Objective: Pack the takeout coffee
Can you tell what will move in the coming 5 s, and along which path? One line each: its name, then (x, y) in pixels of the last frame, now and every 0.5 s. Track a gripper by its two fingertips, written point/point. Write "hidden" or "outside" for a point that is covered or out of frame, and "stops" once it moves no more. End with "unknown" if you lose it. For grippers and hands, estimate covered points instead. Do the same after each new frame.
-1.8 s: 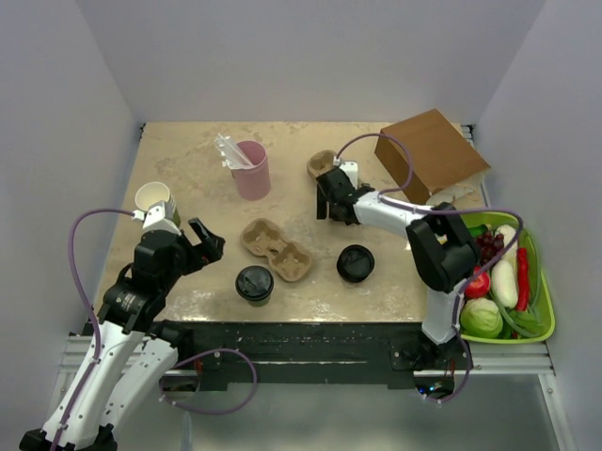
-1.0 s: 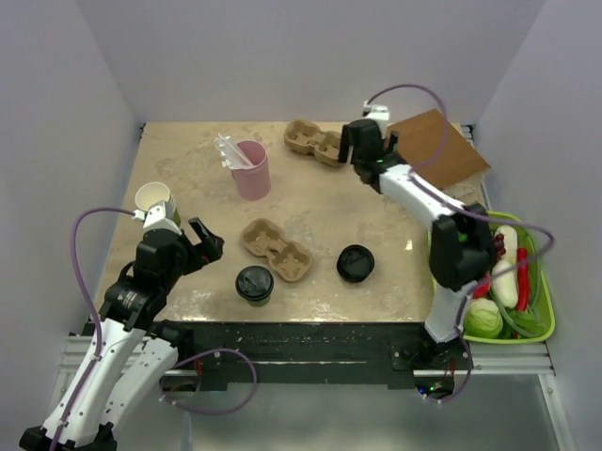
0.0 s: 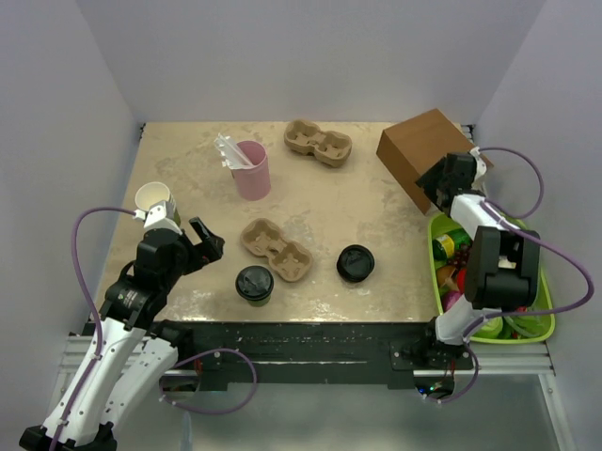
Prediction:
brown paper bag: (433, 161) (450, 152) (368, 123) (386, 153) (398, 174) (389, 183) stops
cardboard cup carrier: (277, 250) (277, 250) (277, 250) (277, 250) (277, 250) (277, 250) (277, 250) (277, 250) (277, 250) (277, 249) (281, 233)
robot's right gripper: (420, 182)/(434, 196) (438, 163)/(438, 163) (393, 131)/(393, 131) (391, 162)/(391, 162) (402, 169)/(402, 169) (386, 201)/(401, 165) (327, 177)/(358, 147) (299, 280)/(305, 243) (309, 285)/(298, 254) (306, 283)/(293, 259) (296, 268)/(296, 268)

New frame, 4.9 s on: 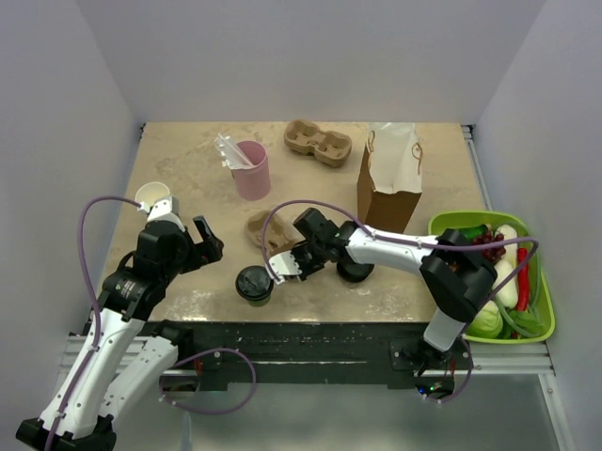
cardboard cup carrier: (278, 241) (296, 182) (345, 131) (391, 120) (396, 140) (390, 149) (386, 157) (385, 162) hidden (385, 182) (385, 182)
robot's left gripper: (189, 253)/(221, 243) (189, 254)/(221, 244) (190, 253)/(222, 244) (190, 252)/(222, 244) (191, 251)/(223, 244) (191, 251)/(224, 244) (191, 251)/(224, 244) (191, 251)/(223, 244) (191, 251)/(223, 244) (191, 248)/(224, 241) (222, 194)/(250, 189)
robot's right gripper: (296, 268)/(296, 268) (300, 238)/(300, 237) (347, 166)/(347, 165) (383, 152)/(383, 152) (388, 174)/(388, 173) (395, 173)/(396, 172) (390, 186)/(390, 185) (391, 189)/(391, 187) (389, 196)/(393, 173) (385, 165)/(405, 142) (376, 163)/(392, 155)

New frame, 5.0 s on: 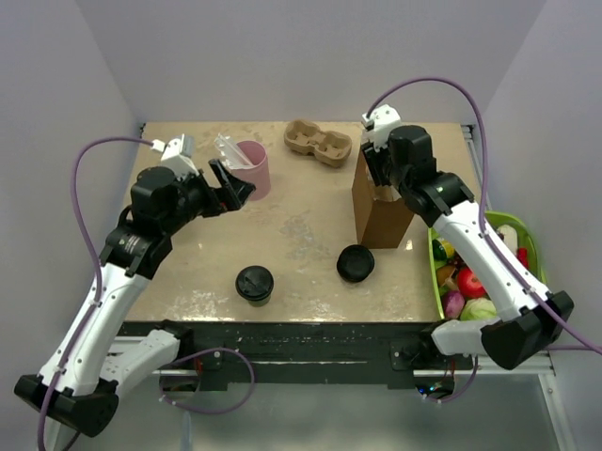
brown paper bag: (386, 189) (386, 189) (383, 189) (378, 189) (377, 189) (375, 185) (368, 178) (364, 175) (339, 181) (319, 186) (306, 190)
cardboard cup carrier: (385, 182) (385, 182) hidden hidden hidden (370, 189) (362, 185) (360, 185) (333, 189) (313, 196) hidden
robot's left gripper: (225, 191)/(254, 186) (308, 166)/(339, 166) (340, 173)/(365, 175) (342, 175)/(364, 176) (352, 175)/(356, 176) (350, 175)/(350, 175) (343, 172)/(343, 172) (343, 165)/(343, 165) (317, 175)/(318, 175) (288, 187)/(289, 187) (272, 192)/(300, 188)
robot's right gripper: (376, 164)/(392, 156) (381, 175)/(387, 173) (370, 191)/(372, 191) (366, 209)/(368, 209) (365, 208)/(374, 206) (368, 157)/(400, 151) (375, 155)/(412, 149) (372, 161)/(408, 153) (362, 173)/(393, 157) (350, 171)/(377, 155) (351, 183)/(378, 166)

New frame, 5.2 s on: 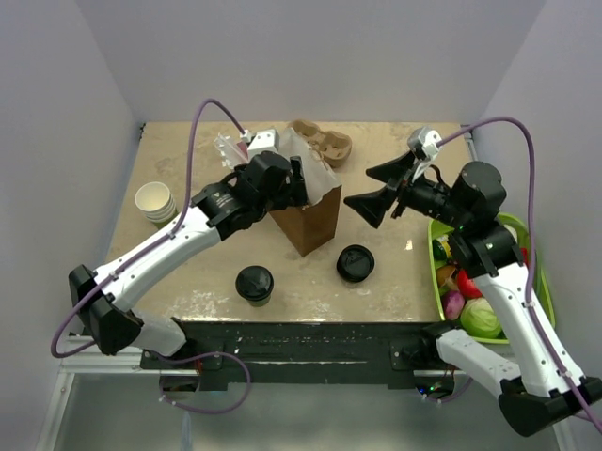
green coffee cup with black lid: (255, 285) (255, 285) hidden hidden hidden hidden (255, 283) hidden (301, 183) (299, 174) (299, 167)
robot's left gripper: (268, 193)/(303, 189) (196, 213)/(233, 200) (165, 247)/(199, 230) (164, 246)/(197, 228) (167, 247)/(200, 229) (168, 247)/(201, 229) (168, 247)/(200, 229) (176, 240)/(209, 224) (202, 198)/(232, 184) (253, 168)/(284, 159) (255, 169)/(276, 163)
robot's right gripper: (346, 197)/(366, 171) (259, 279)/(270, 239) (241, 312)/(251, 287) (235, 299)/(244, 284) (242, 293)/(247, 286) (240, 292)/(244, 285) (241, 287)/(241, 287) (244, 279)/(244, 279) (291, 233)/(291, 233) (308, 180)/(308, 180) (300, 185)/(300, 185)

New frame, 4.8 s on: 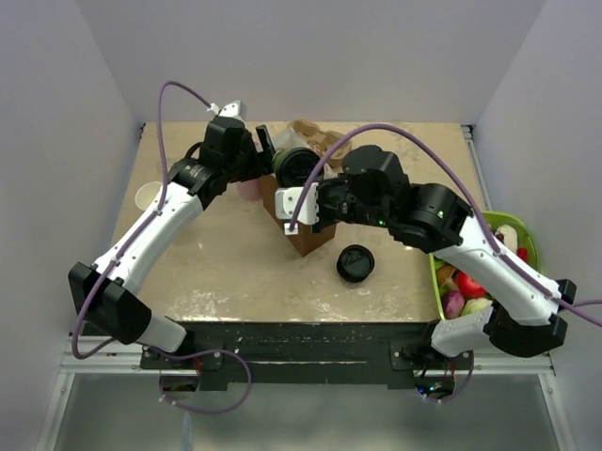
brown paper bag: (298, 192) (298, 192) (300, 195) (303, 203) (306, 226) (309, 237) (313, 235) (318, 232) (323, 231) stops
cardboard cup carrier: hidden (299, 205) (300, 207) (302, 212) (305, 234) (307, 243) (311, 243) (316, 241) hidden hidden hidden
green coffee cup with black lid: (296, 166) (303, 168) hidden hidden (310, 208) (316, 218) (321, 227) (322, 229) (325, 232) stops
robot's left gripper: (253, 168)/(281, 161) (255, 169)/(275, 164) (258, 166)/(271, 163) (270, 175)/(271, 175) (272, 203)/(273, 203) (245, 203)/(276, 188) (248, 168)/(281, 170) (241, 183)/(273, 188) (278, 99)/(309, 121) (323, 144)/(333, 169) (318, 167)/(322, 176)
robot's right gripper: (300, 192)/(300, 192) (306, 179)/(306, 179) (315, 176)/(315, 175) (302, 195)/(302, 195) (304, 200)/(304, 200) (313, 226)/(313, 226) (315, 241)/(315, 241) (317, 236)/(317, 236) (325, 238)/(325, 237) stops

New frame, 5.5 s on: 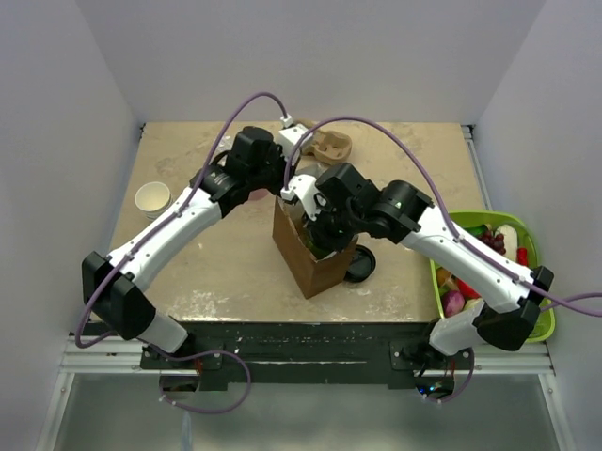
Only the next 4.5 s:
brown paper bag: (314, 234) (308, 235) (306, 236) (305, 236) (305, 236) (305, 236) (305, 236) (305, 234) (305, 231) (304, 226)
robot's left gripper: (293, 177)/(294, 178) (270, 186)/(272, 186) (261, 189)/(272, 191) (243, 182)/(275, 184) (226, 177)/(264, 176) (203, 187)/(241, 180) (202, 192)/(240, 184) stops
robot's right gripper: (322, 241)/(322, 241) (319, 243)/(319, 243) (321, 248)/(321, 248) (321, 249)/(321, 249) (320, 251)/(320, 250) (318, 253)/(318, 253) (318, 253)/(318, 252) (317, 254)/(317, 254) (317, 252)/(317, 252) (315, 249)/(316, 249)

